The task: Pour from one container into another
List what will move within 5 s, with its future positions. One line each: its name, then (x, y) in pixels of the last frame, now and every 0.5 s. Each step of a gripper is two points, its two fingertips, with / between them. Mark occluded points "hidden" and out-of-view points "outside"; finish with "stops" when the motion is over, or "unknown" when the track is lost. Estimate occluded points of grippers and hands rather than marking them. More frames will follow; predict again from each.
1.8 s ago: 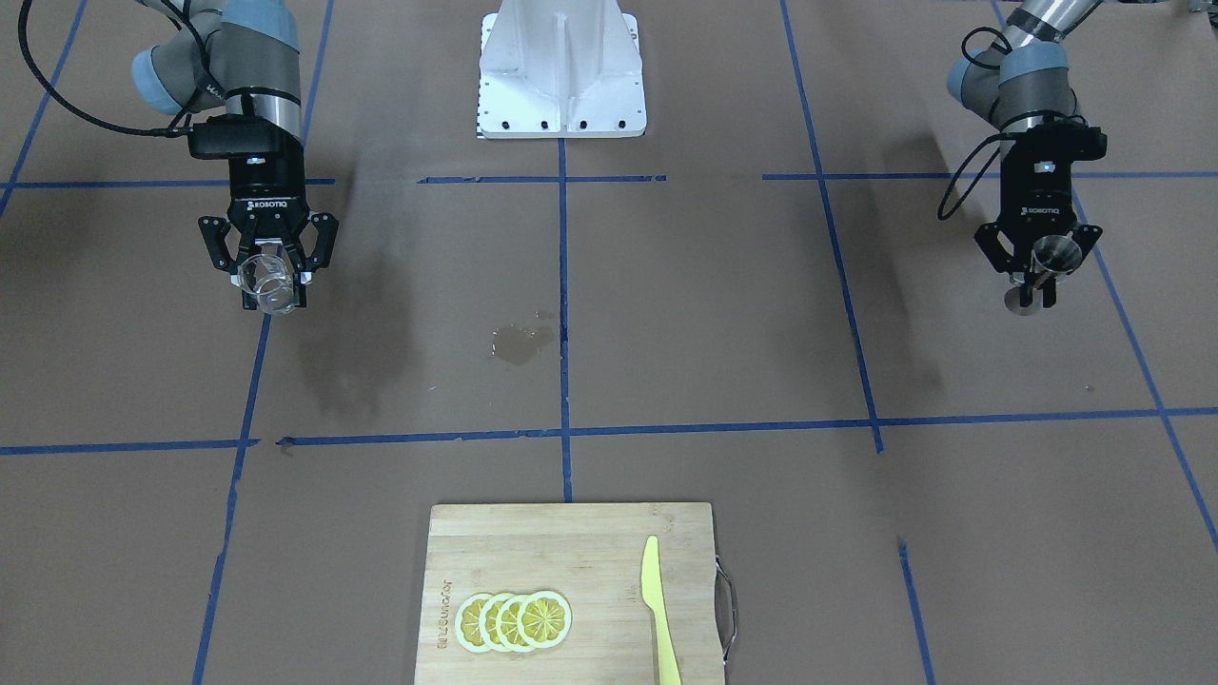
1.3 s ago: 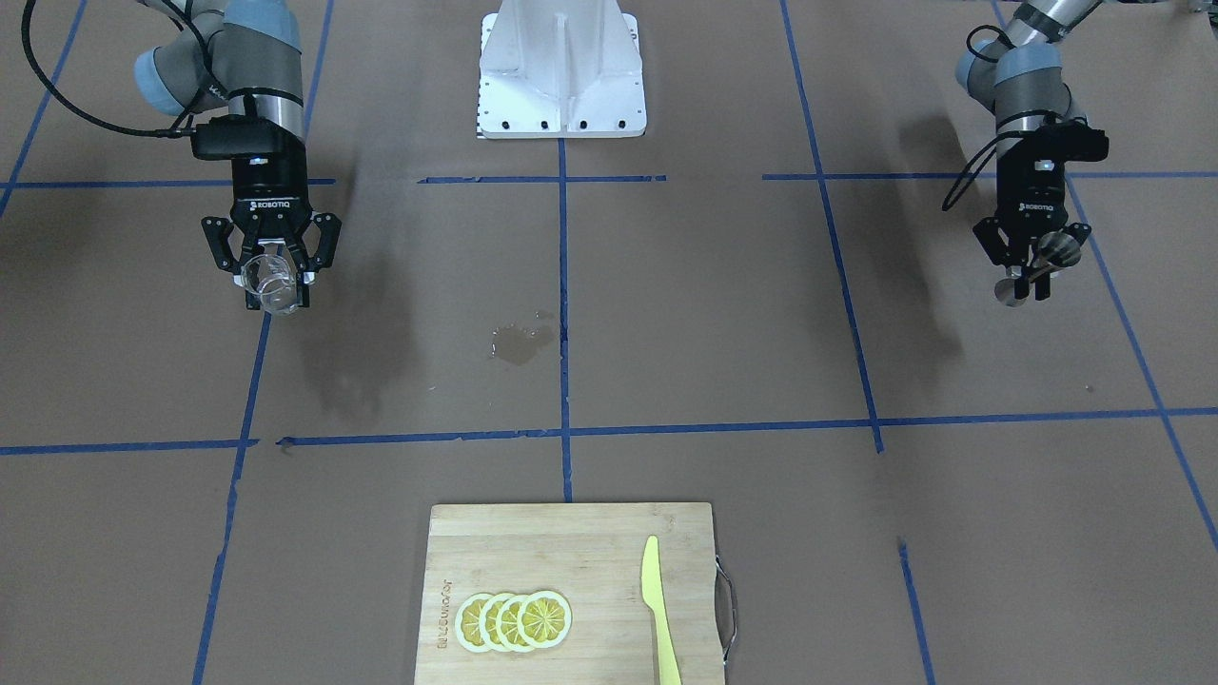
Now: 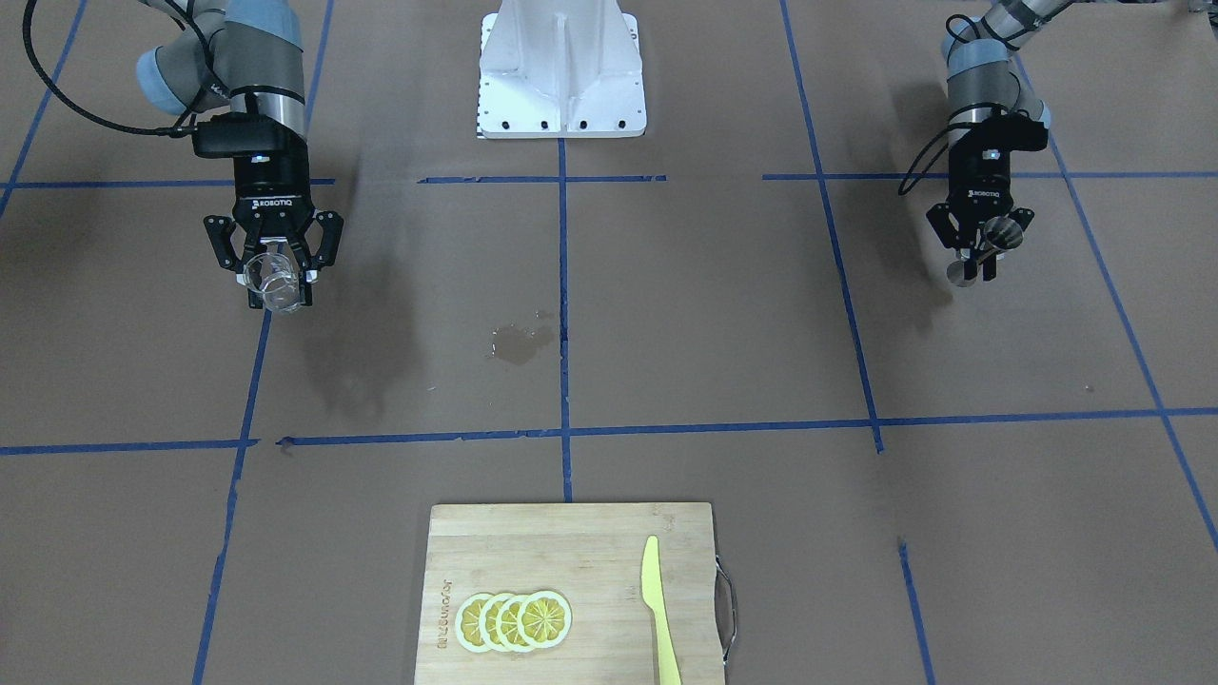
steel double jigger: (986, 249) (972, 249) (962, 249) stops
robot's left gripper: (987, 282)/(972, 281) (972, 281)/(957, 279) (962, 280)/(947, 279) (960, 280)/(943, 278) (979, 276)/(926, 269) (983, 272)/(921, 263) (978, 260)/(918, 249) (995, 248)/(935, 237) (990, 232)/(931, 220) (1043, 230)/(984, 217) (1086, 238)/(1029, 225)

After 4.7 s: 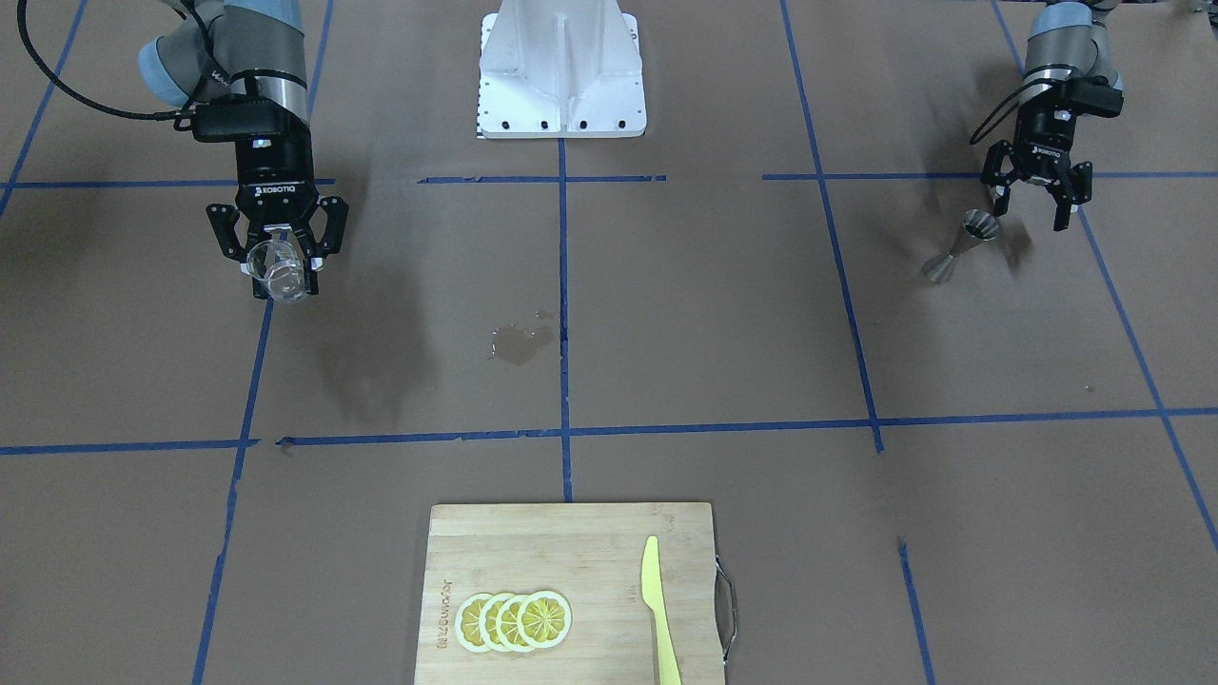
clear glass measuring cup: (282, 270) (282, 271) (282, 272) (282, 274) (283, 277) (282, 292) (279, 310) stops
robot's left gripper: (1058, 232)/(1001, 218) (1106, 243)/(1048, 231) (1141, 271)/(1075, 264) (1165, 357)/(1088, 355) outside/(1174, 407) outside/(1213, 395) outside/(1200, 371) outside/(1206, 369) outside/(1208, 368) stops
robot's right gripper: (307, 297)/(262, 301) (306, 297)/(262, 301) (307, 298)/(262, 301) (308, 299)/(263, 303) (308, 302)/(264, 305) (307, 321)/(264, 323) (301, 349)/(261, 352) (301, 348)/(262, 350) (299, 349)/(260, 350) (301, 347)/(263, 349) (309, 341)/(264, 344)

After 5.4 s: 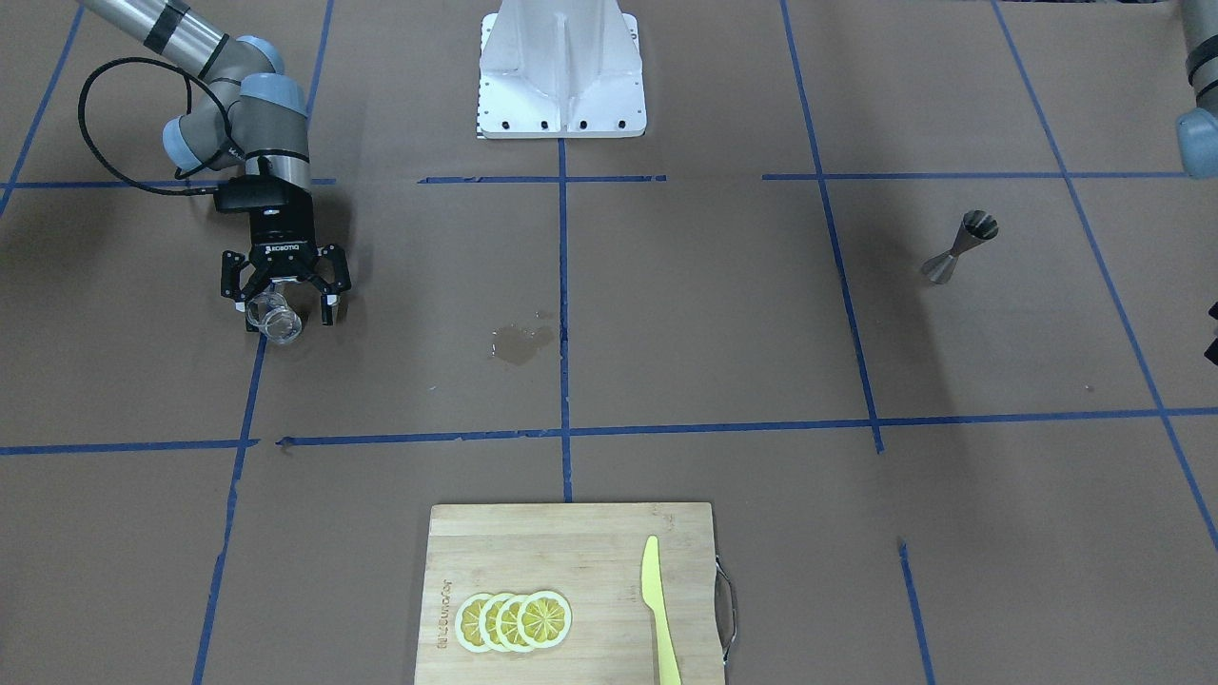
robot's left gripper: outside/(1215, 365) outside/(1215, 364) outside/(1215, 362) outside/(1211, 357) outside outside outside outside outside outside outside
robot's right gripper: (325, 329)/(255, 335) (320, 325)/(251, 331) (313, 295)/(246, 304) (275, 262)/(208, 274) (223, 252)/(155, 266) (181, 272)/(111, 286) (104, 311)/(27, 325) outside outside outside outside

